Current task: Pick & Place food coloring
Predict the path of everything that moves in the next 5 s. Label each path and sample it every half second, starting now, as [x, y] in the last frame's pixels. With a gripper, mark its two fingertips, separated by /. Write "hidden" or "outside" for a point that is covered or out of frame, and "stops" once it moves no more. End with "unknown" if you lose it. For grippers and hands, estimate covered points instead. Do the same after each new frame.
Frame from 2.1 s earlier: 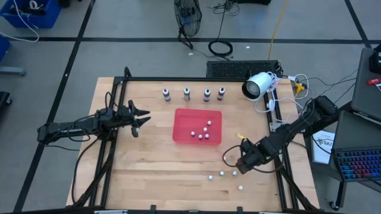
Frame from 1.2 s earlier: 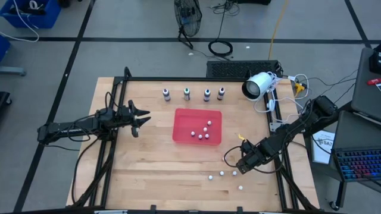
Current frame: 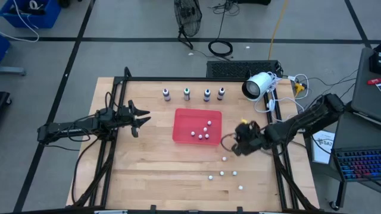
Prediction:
red food coloring bottle: hidden [208, 110] hidden hidden hidden hidden hidden [211, 134] stops
robot's right gripper: [233, 137]/[234, 136] [208, 110]/[208, 108] [193, 101]/[194, 100] [217, 128]/[217, 126] [213, 133]/[213, 131] [213, 133]/[213, 132] [211, 135]/[213, 131] [220, 137]/[221, 134] [237, 175]/[240, 173] [243, 186]/[246, 184] [254, 169]/[257, 167]

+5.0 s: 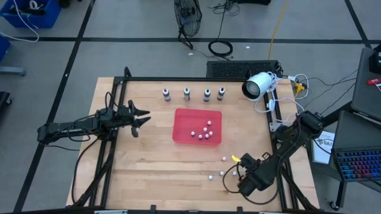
orange food coloring bottle: hidden hidden hidden hidden hidden hidden hidden [226, 162] [200, 124] hidden hidden
robot's right gripper: [254, 169]/[257, 167] [252, 168]/[256, 164] [242, 185]/[247, 180] [239, 191]/[244, 186] [238, 190]/[243, 185] [239, 190]/[244, 186] [240, 189]/[242, 187] [228, 173]/[228, 172] [196, 124]/[197, 122] [196, 114]/[196, 113] [201, 122]/[202, 121]

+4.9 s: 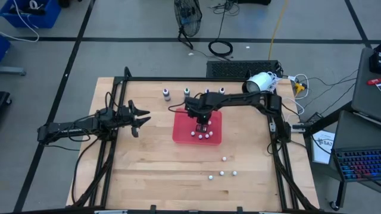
robot's right gripper: [201, 121]/[201, 120] [202, 121]/[202, 119] [201, 122]/[202, 118] [215, 125]/[217, 122] [222, 151]/[224, 147] [226, 162]/[229, 157] [222, 162]/[225, 156] [223, 163]/[226, 158] [221, 162]/[224, 156] [222, 160]/[224, 156] [221, 157]/[222, 155]

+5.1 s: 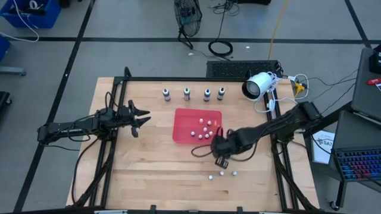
blue food coloring bottle: [235, 174] [235, 174] [235, 174] [235, 174] [235, 174] hidden hidden hidden hidden hidden [214, 127]
robot's right gripper: [220, 152]/[221, 150] [210, 124]/[211, 123] [210, 127]/[211, 125] [210, 129]/[211, 125] [215, 140]/[218, 134] [229, 171]/[232, 166] [233, 175]/[236, 170] [231, 177]/[234, 172] [233, 177]/[234, 176] [227, 163]/[228, 161] [209, 122]/[210, 120]

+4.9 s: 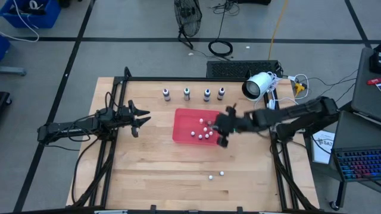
blue food coloring bottle: [214, 127] hidden hidden hidden [206, 119] stops
robot's right gripper: [213, 128]/[213, 126] [213, 113]/[214, 112] [213, 120]/[214, 118] [212, 121]/[213, 117] [217, 122]/[219, 118] [227, 165]/[227, 161] [223, 177]/[223, 174] [223, 180]/[223, 177] [217, 166]/[217, 164] [215, 168]/[220, 164] [216, 164]/[221, 160]

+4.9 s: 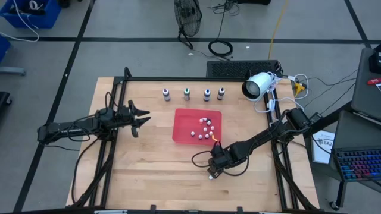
robot's right gripper: [216, 165]/[220, 161] [224, 165]/[228, 160] [225, 159]/[226, 152] [222, 160]/[222, 153] [219, 158]/[219, 152] [219, 158]/[218, 152] [220, 167]/[218, 161] [218, 169]/[216, 163] [214, 169]/[215, 163] [211, 173]/[214, 168] [209, 173]/[212, 168]

